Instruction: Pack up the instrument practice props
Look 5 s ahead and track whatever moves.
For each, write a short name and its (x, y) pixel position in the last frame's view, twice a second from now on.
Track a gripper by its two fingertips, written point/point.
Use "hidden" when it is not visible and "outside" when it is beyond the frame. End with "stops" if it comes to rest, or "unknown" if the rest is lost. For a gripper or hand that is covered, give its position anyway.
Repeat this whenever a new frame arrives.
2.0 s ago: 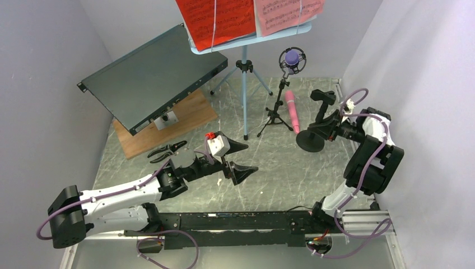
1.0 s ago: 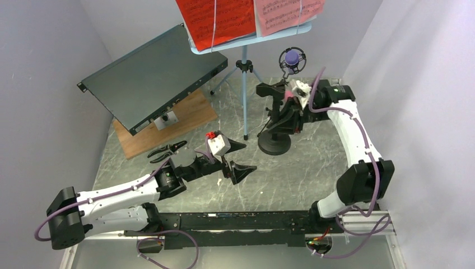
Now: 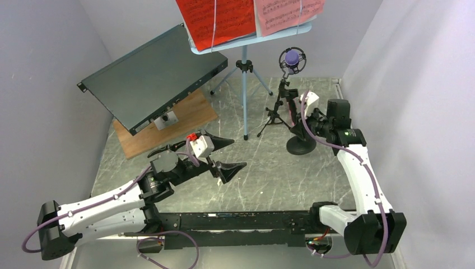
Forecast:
black round-base microphone stand: (298, 129) (315, 114) (319, 92) (319, 84) stops
robot's left gripper: (234, 141)/(246, 162) (231, 143)/(242, 164) (232, 144)/(245, 165) (232, 143)/(245, 163) (231, 143)/(244, 162) (226, 146)/(240, 164) (233, 137)/(250, 150) (252, 114)/(268, 125) (264, 101)/(277, 112) (272, 92)/(284, 102) (276, 91)/(285, 98)
robot's right gripper: (292, 129)/(294, 127) (312, 113)/(315, 113) (315, 95)/(318, 94) (317, 78)/(324, 77) (316, 77)/(332, 77) (305, 94)/(322, 89) (294, 120)/(306, 109) (300, 129)/(314, 117) (300, 134)/(313, 121) stops

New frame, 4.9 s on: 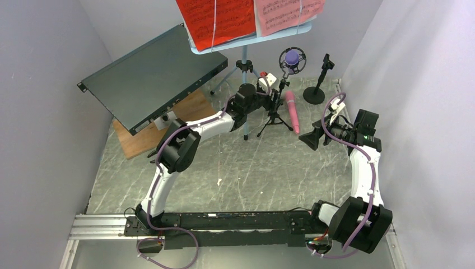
black tripod stand with shock mount: (282, 91) (281, 91) (280, 94) (283, 98) (279, 106) (263, 127) (253, 144) (251, 147) stops
purple microphone: (292, 59) (292, 59) (291, 62) (296, 66) (293, 74) (277, 94) (268, 113) (264, 118) (260, 126) stops
robot's left gripper: (276, 91)/(285, 99) (282, 93)/(284, 94) (282, 96)/(283, 97) (288, 100)/(289, 102) (282, 109)/(283, 110) (265, 129)/(266, 130) (255, 148)/(256, 150) (252, 147)/(255, 153) (237, 142)/(247, 162) (226, 136)/(237, 161) (240, 114)/(253, 139)

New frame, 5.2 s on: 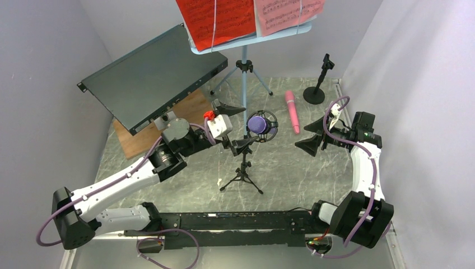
purple microphone: (260, 126) (260, 126) (259, 125) (258, 124) (250, 123) (239, 123) (240, 115) (255, 97) (269, 79) (280, 75) (284, 83)
robot's left gripper: (246, 109)/(258, 136) (255, 111)/(265, 138) (258, 115)/(264, 130) (256, 115)/(261, 129) (247, 114)/(252, 130) (230, 113)/(235, 130) (216, 106)/(222, 124) (227, 61)/(238, 73) (253, 54)/(264, 60) (270, 61)/(279, 66) (275, 68)/(283, 72)
robot's right gripper: (296, 143)/(304, 128) (296, 143)/(304, 128) (296, 143)/(304, 128) (296, 143)/(304, 128) (296, 143)/(304, 128) (296, 143)/(304, 128) (296, 143)/(304, 128) (307, 122)/(319, 104) (303, 109)/(315, 84) (288, 105)/(297, 82) (288, 103)/(291, 96)

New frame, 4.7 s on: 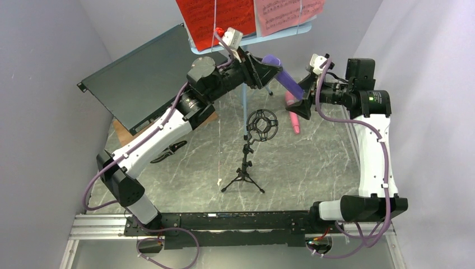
purple microphone: (283, 77) (286, 87) (298, 103) (309, 107) (309, 104) (306, 103) (305, 105) stops
robot's left gripper: (273, 63)/(281, 67) (275, 70)/(282, 74) (253, 76)/(271, 85) (225, 92)/(244, 108) (215, 117)/(231, 135) (214, 131)/(229, 148) (217, 136)/(230, 153) (218, 137)/(230, 155) (224, 143)/(234, 161) (228, 148)/(237, 165) (234, 149)/(243, 167)
robot's right gripper: (286, 107)/(294, 87) (288, 106)/(291, 99) (298, 122)/(301, 117) (306, 122)/(311, 120) (304, 115)/(310, 115) (303, 114)/(308, 114) (303, 116)/(308, 116) (302, 116)/(309, 116) (306, 115)/(316, 116) (301, 115)/(312, 112) (285, 142)/(292, 128)

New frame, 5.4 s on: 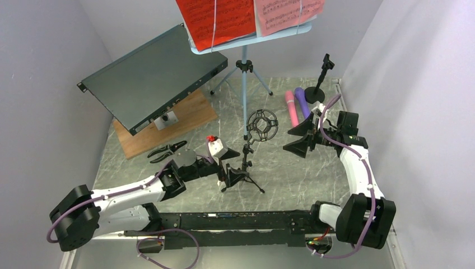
black tripod stand with shock mount: (251, 148) (251, 148) (253, 144) (258, 137) stops
robot's left gripper: (240, 154)/(249, 173) (244, 153)/(252, 166) (250, 155)/(251, 155) (260, 149)/(260, 149) (258, 142)/(259, 142) (262, 146)/(262, 146) (261, 145)/(261, 145) (262, 147)/(262, 148) (261, 145)/(262, 146) stops
robot's right gripper: (284, 146)/(288, 132) (283, 146)/(287, 132) (274, 151)/(276, 139) (261, 154)/(260, 147) (261, 154)/(260, 148) (260, 153)/(260, 149) (260, 153)/(260, 151) (263, 159)/(262, 155) (264, 166)/(262, 152) (262, 158)/(261, 147) (260, 153)/(258, 147)

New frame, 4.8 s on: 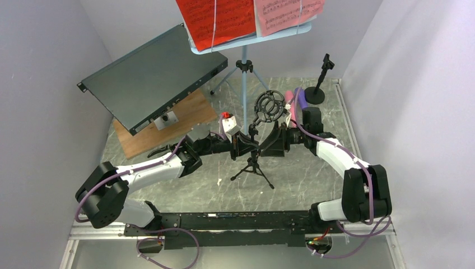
robot's right gripper: (260, 154)/(259, 147) (259, 153)/(258, 149) (259, 153)/(258, 151) (261, 158)/(260, 154) (262, 161)/(262, 156) (265, 166)/(262, 152) (264, 163)/(262, 148) (259, 157)/(258, 151) (257, 159)/(256, 155) (259, 162)/(258, 158) (264, 174)/(259, 156)

